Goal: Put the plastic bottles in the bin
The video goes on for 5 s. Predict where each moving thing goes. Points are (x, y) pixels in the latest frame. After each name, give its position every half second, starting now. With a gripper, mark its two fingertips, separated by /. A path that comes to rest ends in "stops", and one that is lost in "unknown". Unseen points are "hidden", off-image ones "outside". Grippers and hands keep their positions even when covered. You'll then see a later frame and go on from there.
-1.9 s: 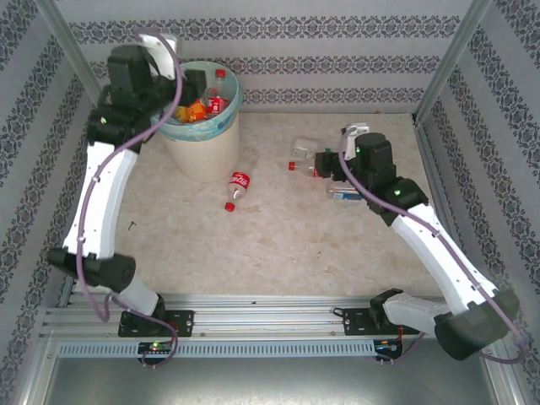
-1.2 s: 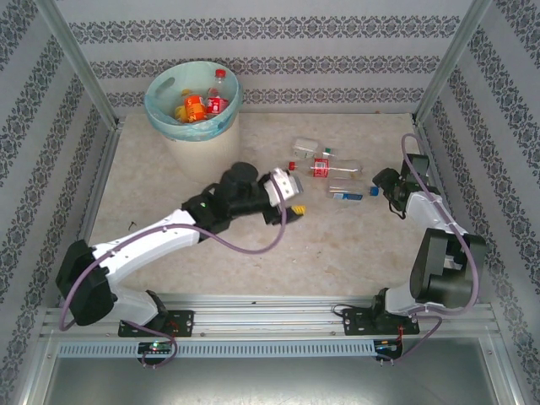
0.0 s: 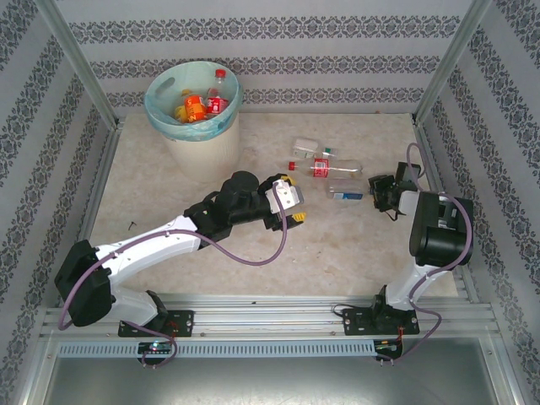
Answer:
clear bottle with blue cap: (351, 192) (354, 192) (330, 186) (305, 187) (298, 186) (289, 170) (249, 122) (209, 75) (194, 54) (188, 61) (176, 85)
robot's left gripper: (295, 186)/(304, 213) (292, 181)/(303, 210) (291, 159)/(307, 179) (300, 181)/(312, 195) (303, 183)/(309, 190) (296, 174)/(303, 182) (251, 115)/(261, 121) (189, 63)/(203, 65) (189, 48)/(204, 51) (187, 61)/(201, 64) (165, 70)/(187, 73)
robot's right gripper: (371, 183)/(374, 195) (376, 184)/(377, 190) (347, 160)/(350, 164) (311, 152)/(316, 152) (306, 154)/(311, 153) (328, 145)/(342, 142) (356, 145)/(374, 145) (354, 148)/(370, 147) stops

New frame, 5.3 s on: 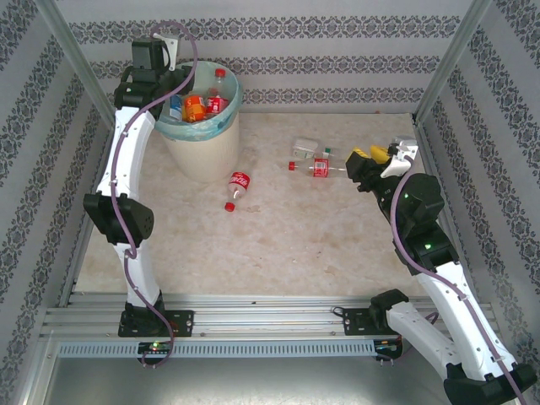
clear bottle with green cap: (310, 149) (310, 149) (310, 149) (310, 149) (310, 149) (309, 151) (307, 154) (306, 145) (306, 133) (305, 121) (285, 140)
cola bottle with red cap: (327, 168) (327, 168) (327, 168) (327, 168) (327, 168) (327, 170) (329, 172) (330, 177) (330, 184) (331, 190) (331, 191)
robot's left gripper: (162, 69)/(185, 73) (163, 73)/(183, 76) (182, 75)/(203, 79) (234, 120)/(253, 132) (244, 159)/(261, 171) (239, 157)/(257, 169) (240, 158)/(258, 170) (241, 159)/(259, 171) (239, 158)/(258, 170) (231, 142)/(257, 156) (254, 134)/(270, 153)
robot's right gripper: (353, 149)/(370, 148) (352, 150)/(369, 149) (323, 149)/(345, 149) (323, 143)/(344, 141) (305, 142)/(324, 133) (304, 156)/(321, 145) (306, 160)/(321, 150) (305, 163)/(318, 155) (305, 161)/(316, 154) (305, 135)/(318, 128) (283, 158)/(291, 146)

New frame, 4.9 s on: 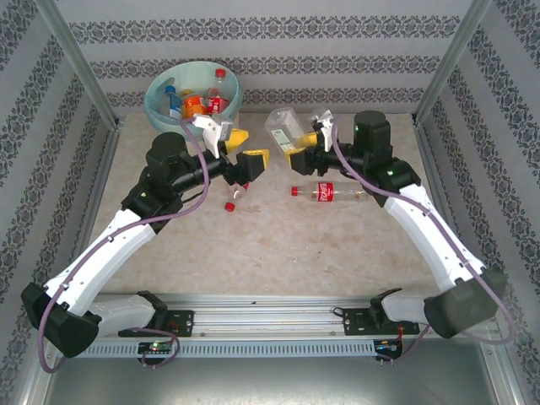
clear bottle with green cap: (289, 136) (273, 158) (264, 164) (254, 166) (235, 137) (203, 82) (201, 90) (207, 94) (212, 97) (218, 101) (218, 104)
robot's left gripper: (248, 135)/(268, 152) (261, 142)/(265, 168) (261, 151)/(261, 171) (258, 153)/(258, 171) (234, 119)/(244, 135) (184, 57)/(203, 60) (196, 75)/(211, 78) (197, 84)/(220, 88) (198, 70)/(214, 73) (217, 77)/(225, 78) (230, 91)/(232, 91)
robot's right gripper: (286, 154)/(296, 143) (270, 182)/(272, 166) (264, 190)/(264, 174) (257, 195)/(256, 180) (273, 179)/(287, 151) (296, 161)/(319, 139) (299, 169)/(322, 147) (299, 169)/(322, 149) (295, 169)/(317, 149) (289, 169)/(312, 150) (289, 171)/(310, 152)

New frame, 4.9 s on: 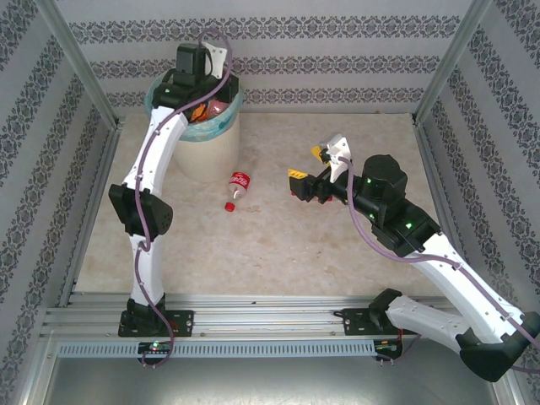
cola bottle with red cap: (331, 191) (331, 191) (331, 191) (331, 191) (332, 191) (332, 191) (333, 192) (333, 192) (333, 188) (332, 166) (306, 158)
robot's left gripper: (230, 82)/(235, 83) (219, 100)/(220, 100) (215, 94)/(219, 93) (204, 73)/(212, 71) (228, 134)/(242, 140) (229, 181)/(245, 191) (228, 181)/(244, 190) (225, 179)/(243, 189) (222, 176)/(242, 185) (231, 152)/(252, 160) (256, 138)/(269, 149)
robot's right gripper: (289, 171)/(311, 152) (288, 171)/(310, 152) (288, 171)/(310, 153) (303, 155)/(329, 147) (310, 172)/(336, 169) (325, 189)/(347, 175) (329, 202)/(347, 187) (328, 202)/(343, 191) (330, 198)/(341, 190) (326, 177)/(338, 170) (297, 170)/(305, 159)

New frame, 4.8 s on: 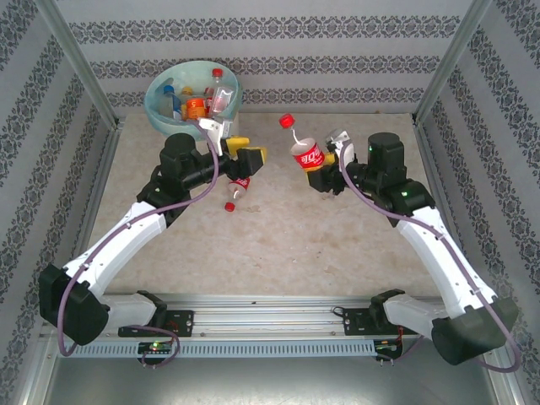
cola bottle with red cap: (313, 159) (294, 157) (276, 159) (265, 163) (229, 121) (187, 67) (171, 45) (182, 66) (186, 78) (180, 78) (176, 81)
robot's left gripper: (249, 141)/(265, 150) (265, 139)/(269, 156) (268, 144)/(267, 164) (267, 148)/(266, 161) (244, 128)/(251, 141) (168, 43)/(188, 46) (162, 24)/(179, 26) (185, 51)/(198, 59) (191, 62)/(204, 71) (172, 63)/(185, 67) (171, 65)/(184, 68)
robot's right gripper: (306, 171)/(316, 162) (288, 172)/(294, 161) (270, 176)/(275, 165) (260, 183)/(264, 171) (260, 173)/(271, 150) (288, 122)/(316, 100) (263, 120)/(287, 101) (256, 119)/(279, 101) (250, 122)/(272, 104) stops

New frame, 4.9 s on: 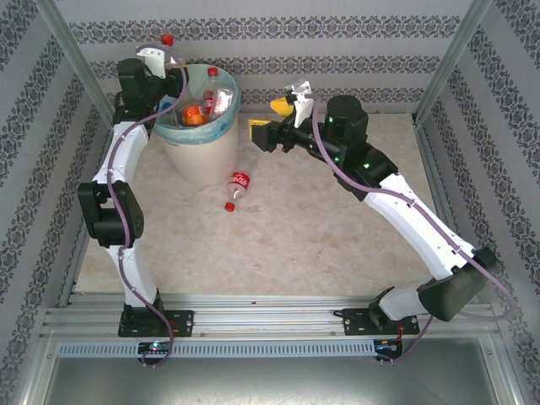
cola bottle with red cap: (175, 81) (176, 79) (178, 78) (184, 79) (180, 79) (182, 83) (182, 89) stops
robot's left gripper: (171, 65)/(184, 68) (173, 54)/(188, 60) (173, 63)/(188, 71) (185, 69)/(198, 76) (177, 67)/(191, 73) (176, 70)/(190, 76) (170, 78)/(189, 88) (166, 76)/(193, 85) (161, 86)/(172, 89) (159, 91)/(172, 93) (153, 67)/(174, 70)
robot's right gripper: (249, 123)/(270, 106) (246, 125)/(267, 108) (245, 126)/(265, 110) (242, 129)/(262, 113) (242, 131)/(262, 115) (242, 132)/(262, 116) (243, 135)/(263, 119) (242, 135)/(262, 120) (243, 138)/(262, 123) (245, 138)/(265, 124) (251, 135)/(275, 126)

